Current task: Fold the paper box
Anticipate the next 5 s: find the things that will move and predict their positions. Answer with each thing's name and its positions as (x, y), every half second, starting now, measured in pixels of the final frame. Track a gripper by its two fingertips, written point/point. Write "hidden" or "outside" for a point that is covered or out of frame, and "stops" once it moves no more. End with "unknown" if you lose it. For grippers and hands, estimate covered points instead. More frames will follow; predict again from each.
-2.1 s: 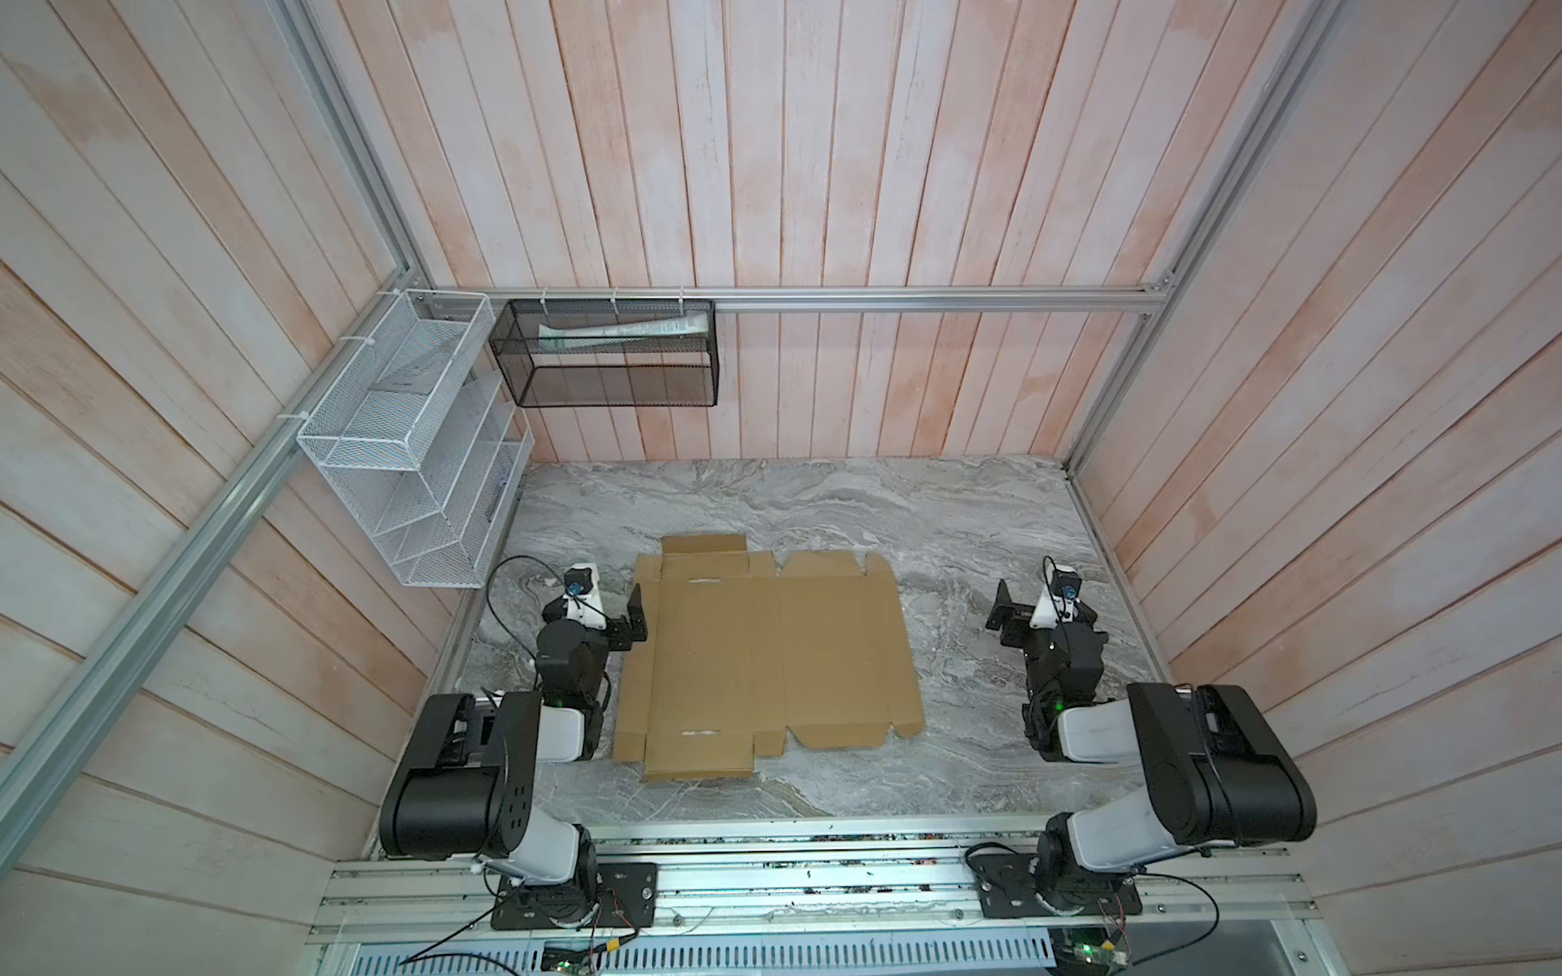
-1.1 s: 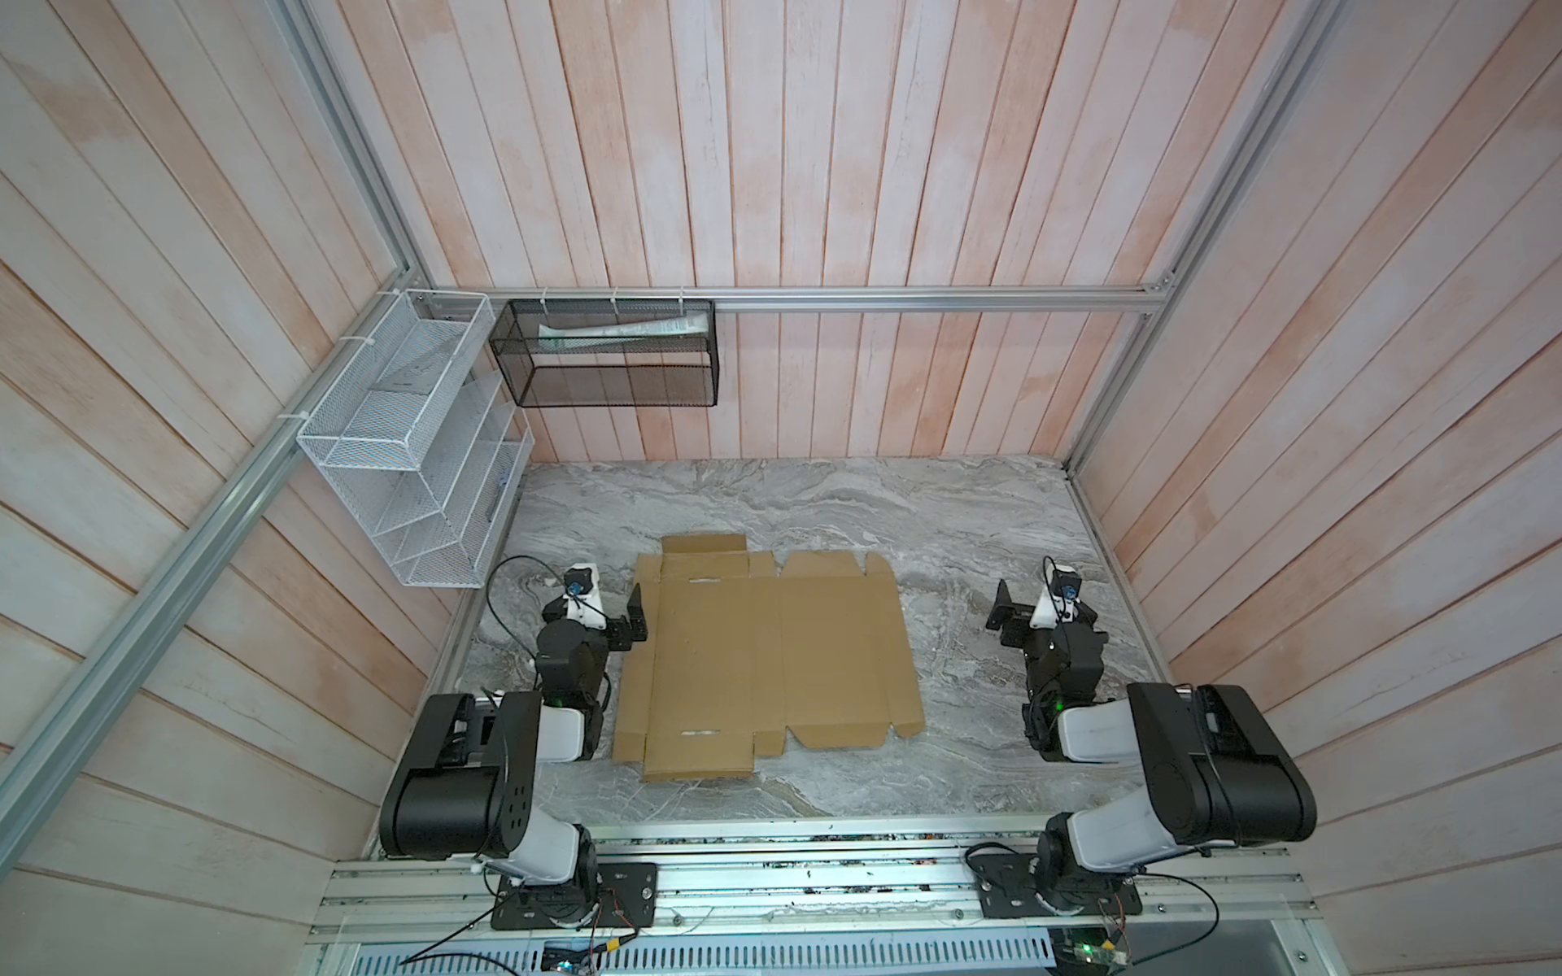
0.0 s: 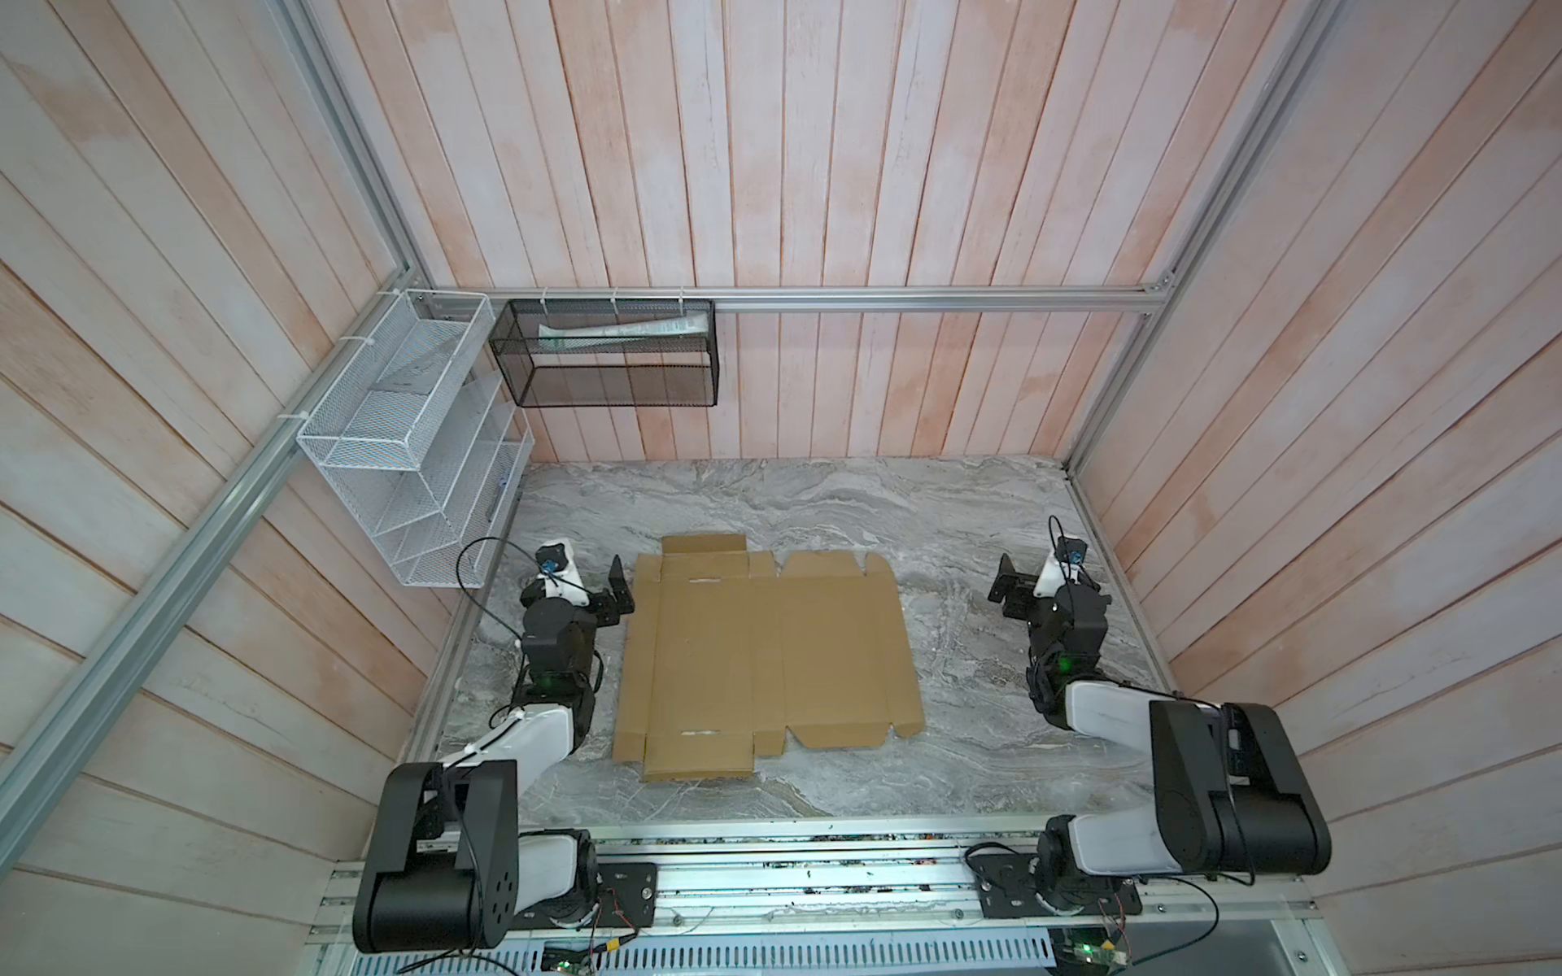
robot's left gripper: (555, 570)/(615, 559) (544, 590)/(595, 560) (585, 604)/(633, 575) (663, 598)/(673, 594) (677, 611)/(677, 611) (678, 630)/(678, 630) (677, 645)/(677, 645) (681, 646)/(681, 646) (714, 659)/(714, 659) (729, 667)/(729, 667) (703, 594)/(703, 593)
robot's right gripper: (1006, 555)/(1065, 565) (1003, 542)/(1054, 562) (918, 570)/(964, 577) (900, 613)/(907, 614) (880, 656)/(880, 656) (865, 655)/(865, 655) (861, 639)/(861, 639) (859, 609)/(859, 609) (864, 576)/(864, 576) (868, 568)/(868, 568) (867, 588)/(867, 588)

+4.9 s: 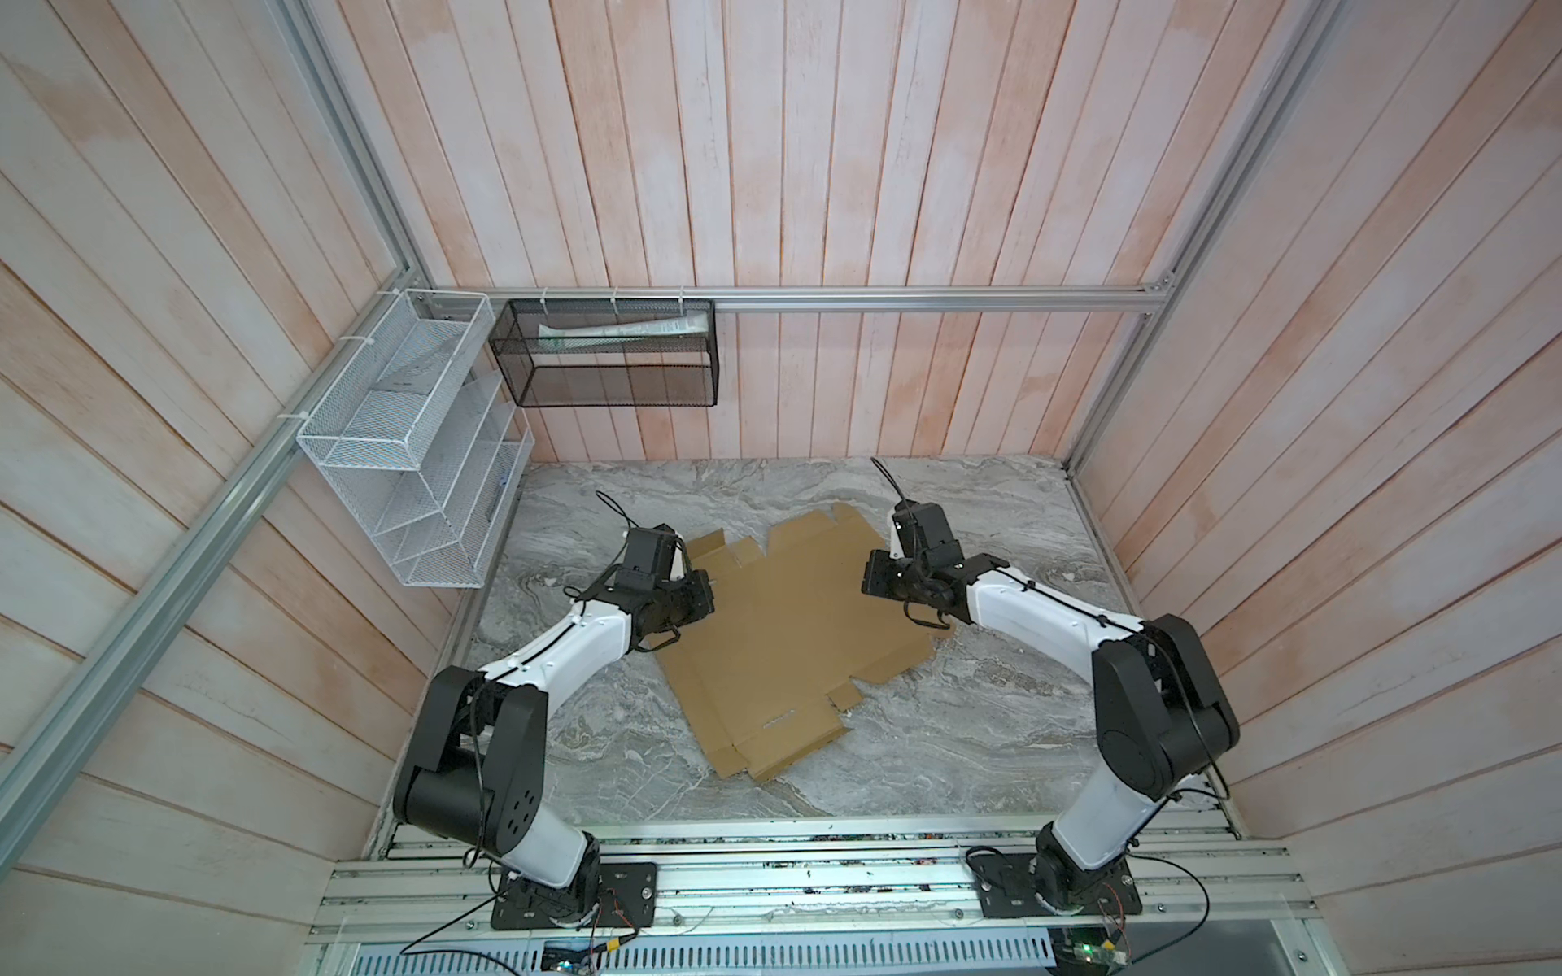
robot's left gripper: (710, 599)/(710, 599) (688, 599)/(688, 599) (681, 611)/(681, 611) (678, 626)/(678, 626) (695, 668)/(695, 667) (720, 682)/(720, 682) (741, 579)/(741, 579) (749, 568)/(749, 567) (748, 578)/(749, 578) stops
robot's right gripper: (869, 574)/(869, 574) (872, 629)/(872, 629) (867, 637)/(867, 637) (865, 626)/(865, 626) (864, 596)/(864, 596) (869, 577)/(869, 577) (868, 595)/(868, 595) (859, 659)/(859, 659) (858, 671)/(858, 671) (861, 674)/(861, 674) (876, 685)/(876, 685)

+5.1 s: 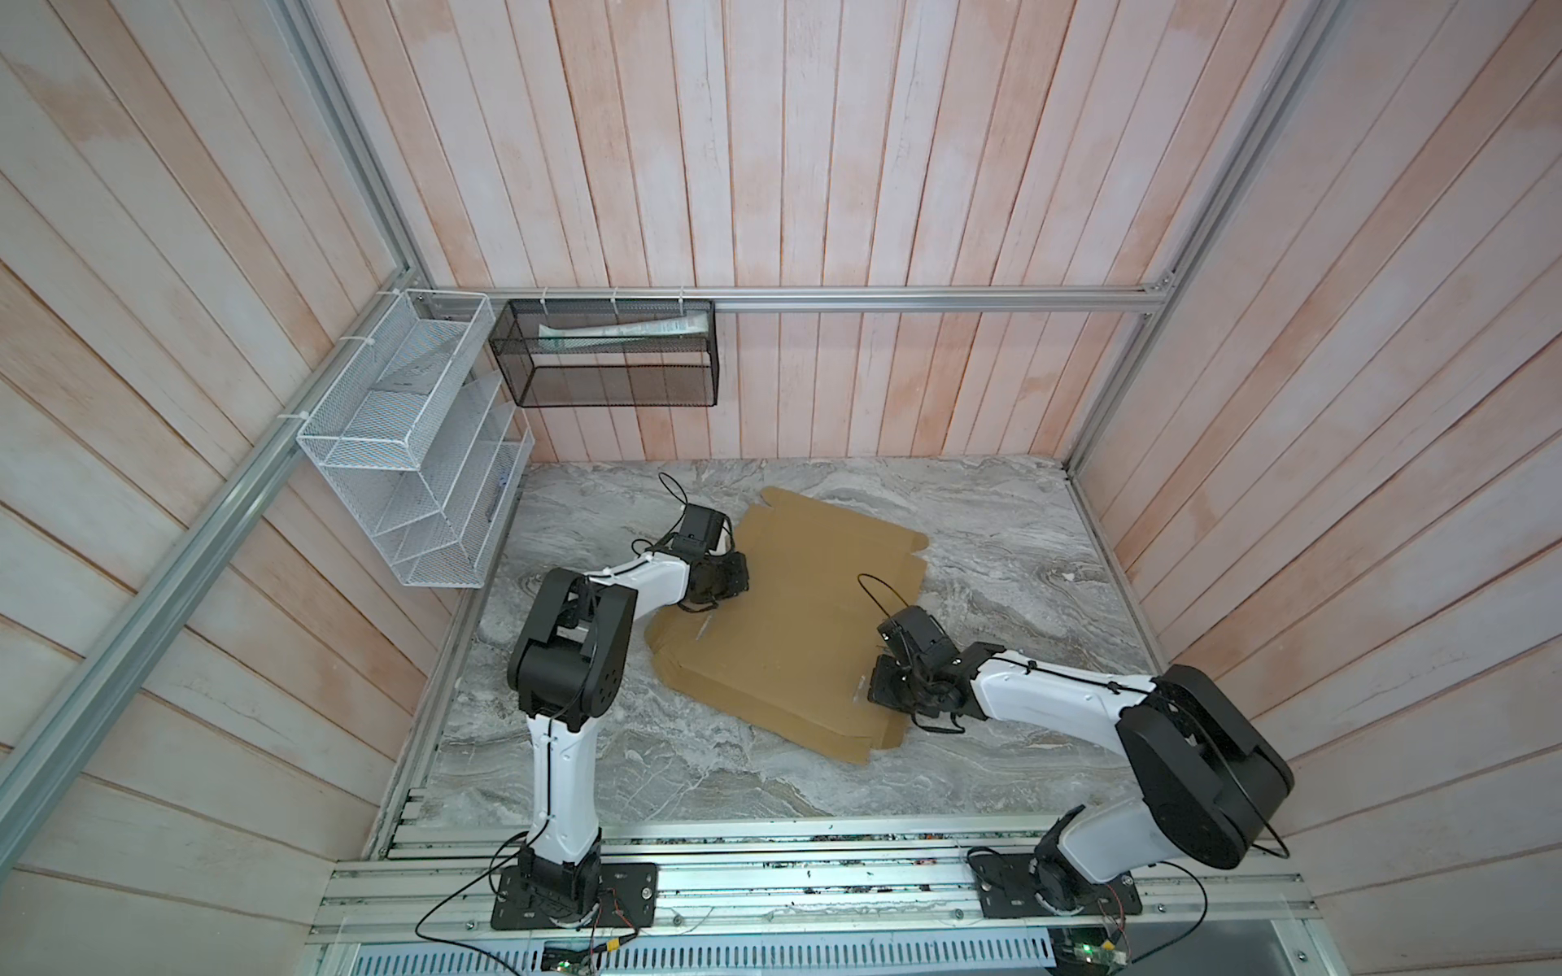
robot's left gripper: (740, 583)/(740, 583) (727, 601)/(727, 601) (719, 637)/(719, 637) (719, 605)/(719, 605) (729, 558)/(730, 558) (729, 574)/(729, 574) (721, 595)/(722, 595) (713, 607)/(714, 607) (707, 633)/(707, 633) (708, 641)/(708, 641) (695, 591)/(696, 591)
robot's right gripper: (879, 687)/(879, 687) (889, 666)/(889, 666) (894, 613)/(894, 613) (900, 594)/(900, 594) (867, 655)/(867, 655) (851, 686)/(851, 686) (848, 695)/(848, 695) (857, 675)/(857, 675) (866, 633)/(866, 633) (871, 608)/(871, 608) (876, 624)/(876, 624)

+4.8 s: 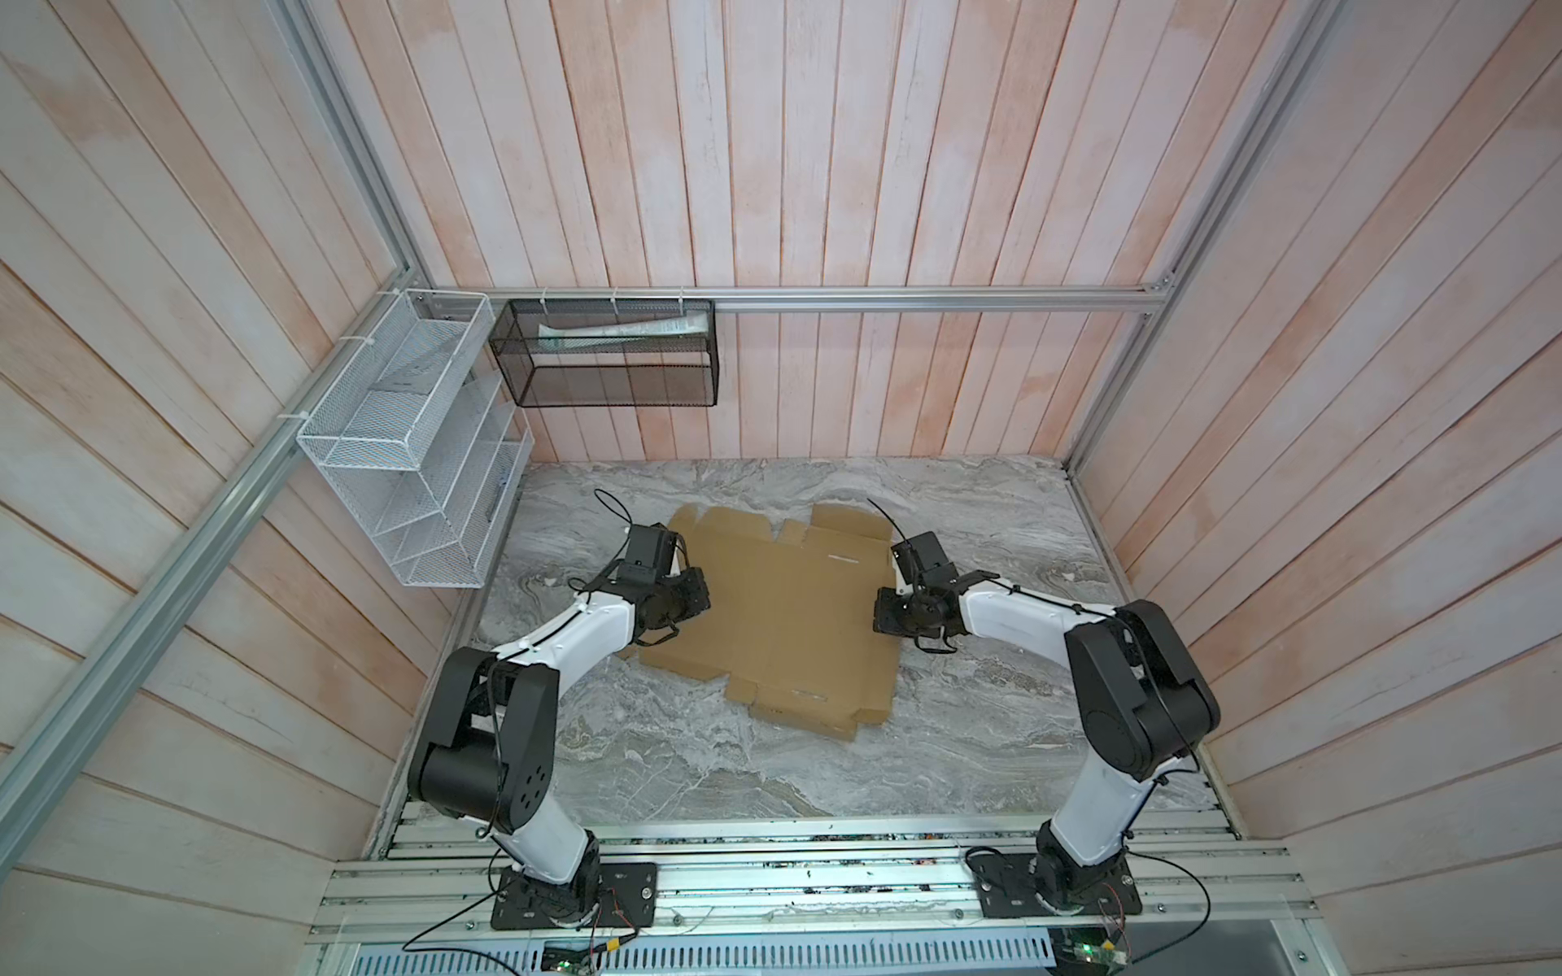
robot's left gripper: (700, 597)/(701, 597) (695, 600)/(696, 600) (692, 624)/(693, 624) (700, 641)/(700, 641) (727, 672)/(727, 672) (698, 621)/(698, 621) (674, 606)/(674, 606) (670, 611)/(670, 611) (670, 610)/(670, 610) (672, 622)/(672, 622) (690, 649)/(690, 649)
robot's right gripper: (882, 617)/(882, 617) (861, 668)/(861, 668) (863, 686)/(863, 686) (873, 641)/(873, 641) (875, 604)/(875, 604) (876, 602)/(876, 602) (856, 647)/(856, 647) (854, 669)/(854, 669) (865, 692)/(865, 692) (866, 685)/(866, 685) (876, 656)/(876, 656)

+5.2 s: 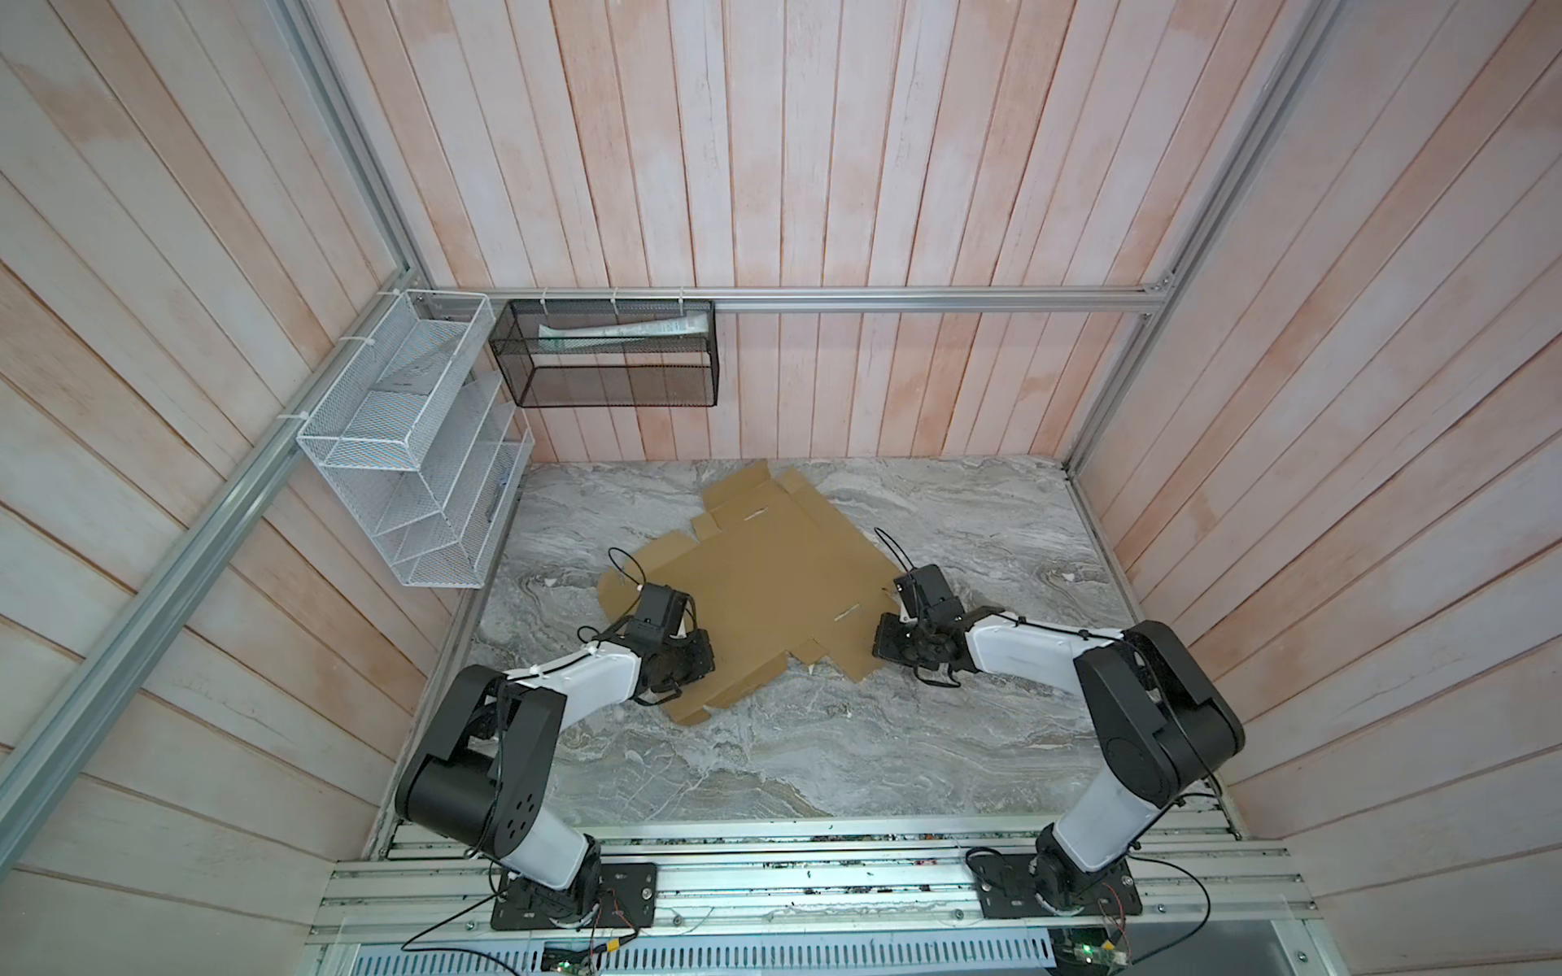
robot's left gripper: (706, 663)/(706, 663) (725, 679)/(726, 679) (694, 602)/(694, 602) (670, 605)/(670, 605) (667, 629)/(667, 629) (670, 653)/(671, 653) (699, 681)/(700, 681) (747, 702)/(747, 702) (733, 657)/(733, 657) (687, 621)/(687, 621) (681, 630)/(681, 630)
robot's right gripper: (882, 642)/(882, 642) (910, 624)/(910, 624) (913, 610)/(913, 610) (903, 617)/(903, 617) (876, 601)/(876, 601) (857, 595)/(857, 595) (847, 584)/(847, 584) (844, 571)/(844, 571) (844, 571)/(844, 571) (794, 636)/(794, 636) (804, 665)/(804, 665)

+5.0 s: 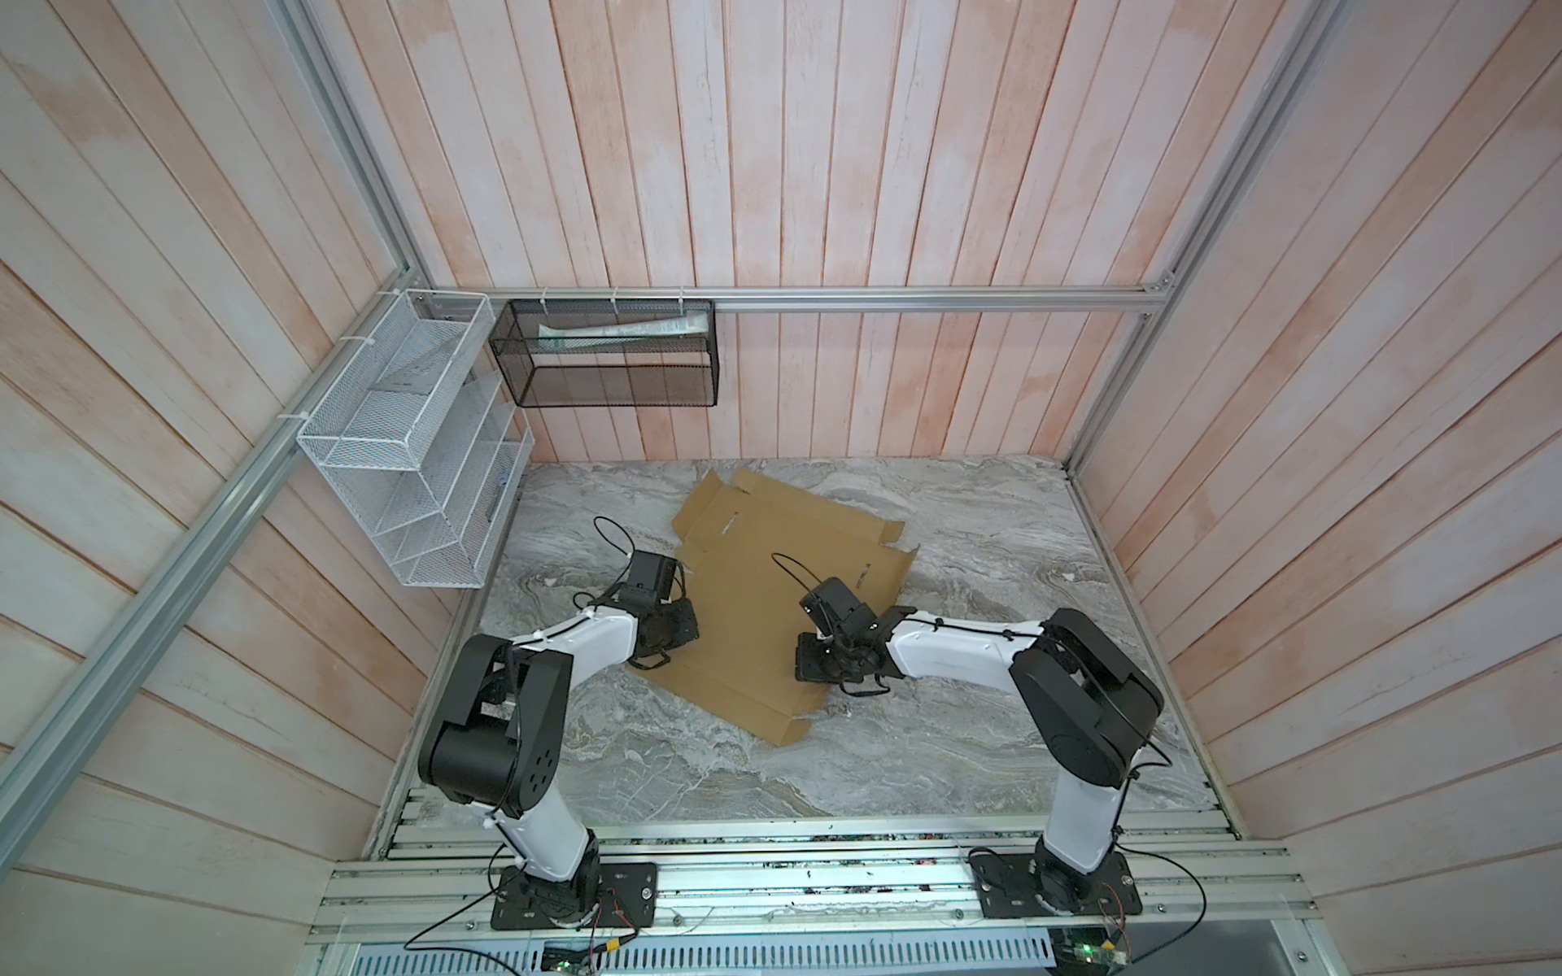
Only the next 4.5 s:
robot's left gripper: (681, 630)/(681, 630) (683, 656)/(683, 656) (717, 688)/(717, 688) (717, 669)/(717, 669) (674, 587)/(682, 583) (632, 546)/(658, 534) (631, 531)/(659, 521) (629, 518)/(657, 511) (639, 534)/(658, 530) (649, 536)/(650, 535)
robot's right gripper: (804, 665)/(804, 665) (816, 652)/(816, 652) (824, 640)/(824, 640) (836, 634)/(836, 634) (842, 602)/(846, 603) (860, 588)/(865, 588) (866, 578)/(871, 579) stops

